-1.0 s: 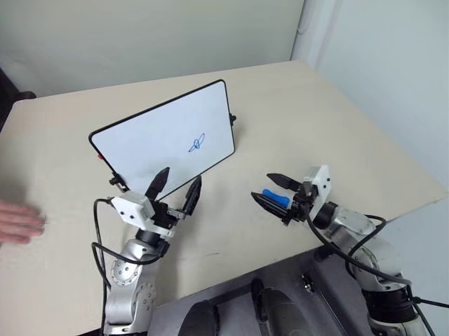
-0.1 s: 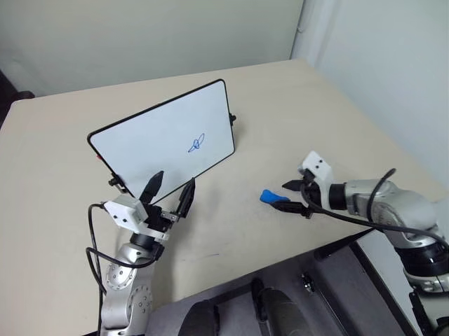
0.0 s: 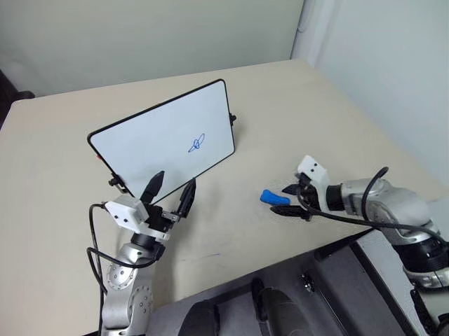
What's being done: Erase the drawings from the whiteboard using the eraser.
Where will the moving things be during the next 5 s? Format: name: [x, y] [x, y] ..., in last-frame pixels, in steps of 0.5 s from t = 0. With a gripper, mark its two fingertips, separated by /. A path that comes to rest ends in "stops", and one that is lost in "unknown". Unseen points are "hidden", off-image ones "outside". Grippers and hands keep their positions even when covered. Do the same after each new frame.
blue eraser: [275, 198] [275, 198] [272, 201] [232, 155] [217, 129] [192, 141] [187, 148] [196, 138] [194, 140] [189, 148] [192, 148]
left gripper: [163, 171]/[195, 178] [162, 174]/[193, 180] [161, 175]/[192, 180] [158, 171]/[190, 177] [151, 173]/[183, 178] [149, 176]/[181, 181] [153, 177]/[185, 182] stops
right gripper: [270, 208]/[281, 190] [271, 208]/[279, 194] [266, 206]/[274, 197] [225, 160]/[234, 156] [210, 132]/[222, 129] [188, 145]/[197, 138] [183, 151]/[192, 144] [191, 142]/[200, 134] [189, 144]/[198, 136] [185, 152]/[194, 144] [187, 151]/[196, 144]

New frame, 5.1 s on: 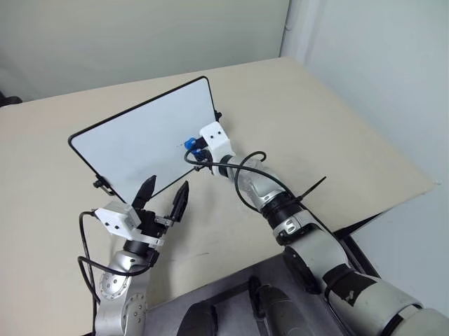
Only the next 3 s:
blue eraser: [193, 146] [168, 167] [187, 140] [186, 142] [189, 144] [211, 146] [259, 177]
right gripper: [189, 150]/[197, 143] [164, 171]/[173, 164] [183, 144]/[192, 137] [182, 147]/[190, 139] [185, 148]/[193, 141] [208, 151]/[216, 143] [256, 182]/[265, 173]

